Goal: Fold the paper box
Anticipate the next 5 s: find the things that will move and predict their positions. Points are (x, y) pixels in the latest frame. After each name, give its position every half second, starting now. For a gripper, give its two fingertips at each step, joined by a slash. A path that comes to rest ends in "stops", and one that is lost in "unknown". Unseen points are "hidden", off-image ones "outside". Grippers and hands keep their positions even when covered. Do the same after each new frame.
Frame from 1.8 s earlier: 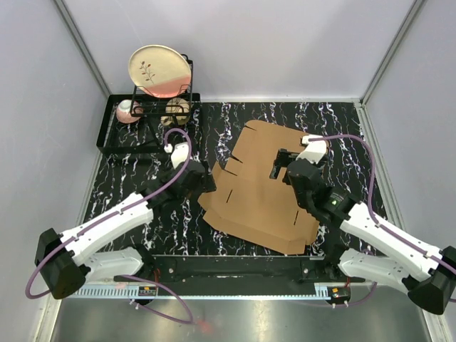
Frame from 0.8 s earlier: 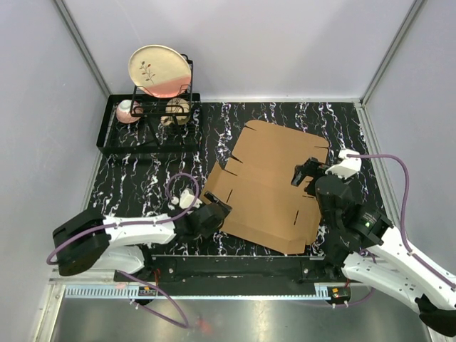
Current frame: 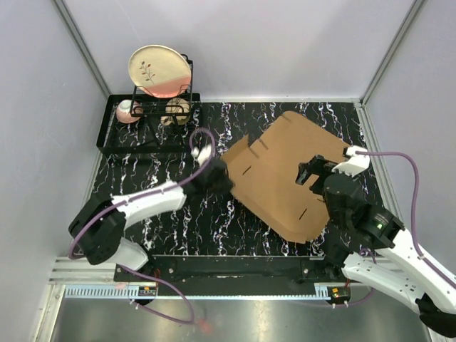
brown cardboard box blank: (288, 175) (300, 166) (303, 165) (303, 165) (301, 163) (288, 127) (287, 133) (289, 166) (283, 183) stops
robot's left gripper: (233, 184)/(233, 184) (229, 141)/(244, 138) (220, 178)/(239, 168) (245, 181)/(259, 170) (253, 175)/(253, 175) (248, 106)/(248, 106) (246, 122)/(246, 122) (249, 110)/(249, 110) (240, 128)/(256, 126) (202, 184)/(220, 169) (206, 191)/(221, 173)
robot's right gripper: (302, 164)/(327, 171) (304, 156)/(330, 162) (302, 163)/(328, 168) (301, 165)/(327, 170) (307, 163)/(333, 169) (327, 153)/(354, 160) (348, 150)/(374, 157) (350, 152)/(377, 159) (336, 154)/(365, 160) (319, 156)/(347, 162) (313, 160)/(340, 164)

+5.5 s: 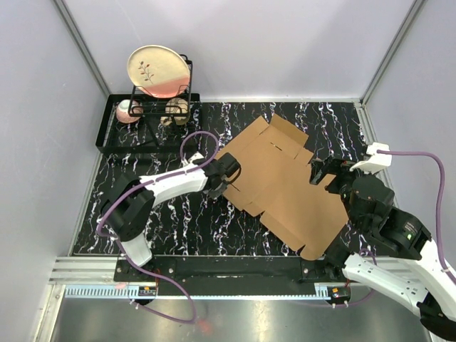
brown cardboard box blank: (281, 185) (284, 158) (277, 185) (264, 188) (256, 190) stops
robot's left gripper: (219, 191)/(219, 191) (231, 118)/(231, 118) (235, 136)/(235, 136) (215, 137)/(215, 137) (197, 133)/(211, 134) (222, 202)/(234, 202) (216, 208)/(227, 207) (213, 206)/(223, 205) (210, 188)/(223, 186) (183, 186)/(204, 178) (196, 195)/(212, 188)
robot's right gripper: (314, 160)/(341, 165) (324, 153)/(352, 158) (327, 153)/(355, 158) (320, 159)/(347, 163) (304, 161)/(332, 164) (305, 159)/(329, 168) (309, 168)/(325, 175) (313, 180)/(319, 183) (311, 141)/(331, 154) (263, 145)/(282, 154) (257, 156)/(275, 163)

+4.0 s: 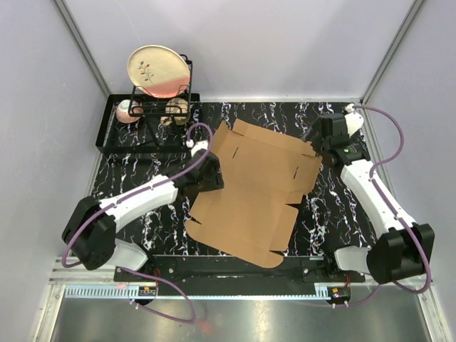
brown cardboard box blank: (253, 191) (254, 191) (255, 190) (255, 193) (251, 210) (249, 217) stops
robot's left gripper: (208, 185)/(221, 183) (183, 187)/(204, 179) (198, 195)/(213, 189) (213, 200)/(213, 200) (203, 212)/(203, 212) (187, 207)/(208, 203) (201, 191)/(215, 186) (208, 145)/(223, 139) (207, 144)/(220, 139) (208, 151)/(213, 149) (212, 149)/(214, 149)
robot's right gripper: (309, 136)/(329, 150) (261, 146)/(280, 155) (258, 156)/(275, 162) (262, 155)/(280, 160) (267, 158)/(286, 162) (268, 161)/(288, 166) (263, 148)/(272, 151) (263, 159)/(263, 159) stops

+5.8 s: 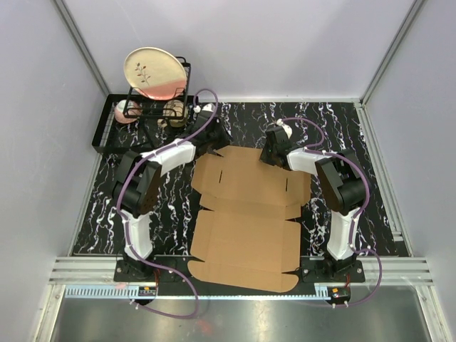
robot's left gripper: (230, 141)/(232, 140) (209, 144)/(228, 136) (210, 146)/(223, 140) (212, 151)/(219, 147) (225, 150)/(226, 150) (229, 152)/(233, 152) (226, 152)/(237, 154) (216, 129)/(227, 129) (209, 145)/(209, 145) (222, 150)/(222, 150) (216, 153)/(221, 153)

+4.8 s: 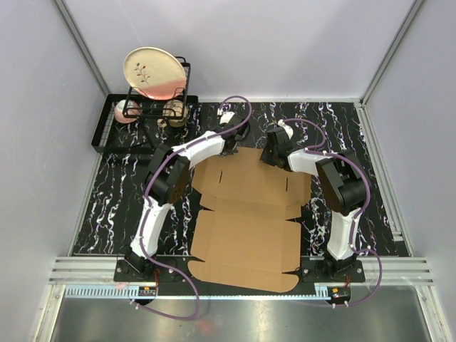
robot's left gripper: (224, 152)/(224, 152) (206, 151)/(222, 149) (192, 197)/(192, 197) (193, 201)/(194, 201) (209, 198)/(212, 197) (220, 202)/(223, 202) (215, 191)/(225, 191) (219, 194)/(229, 195) (227, 210)/(236, 212) (229, 213)/(238, 215) (230, 213)/(239, 215)
robot's right gripper: (263, 158)/(263, 158) (263, 158)/(263, 158) (263, 158)/(263, 158) (263, 159)/(263, 159) (263, 159)/(263, 159) (264, 158)/(264, 158) (270, 152)/(275, 154) (301, 140)/(319, 148) (301, 154)/(315, 161) (303, 151)/(303, 151) (312, 141)/(312, 141)

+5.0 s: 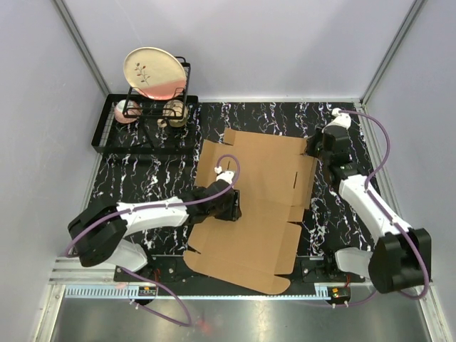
brown cardboard box blank: (250, 208) (248, 217) (253, 220) (257, 217) (256, 212) (256, 213) stops
robot's left gripper: (231, 212)/(240, 214) (235, 205)/(244, 207) (237, 210)/(245, 211) (240, 203)/(248, 203) stops
robot's right gripper: (310, 140)/(310, 140) (307, 154)/(307, 154) (309, 158)/(309, 158) (308, 169)/(308, 169) (303, 165)/(319, 165) (276, 134)/(292, 133) (259, 115)/(269, 114) (253, 129)/(259, 129) (248, 140)/(254, 139) (244, 148)/(249, 146) (252, 148)/(255, 147)

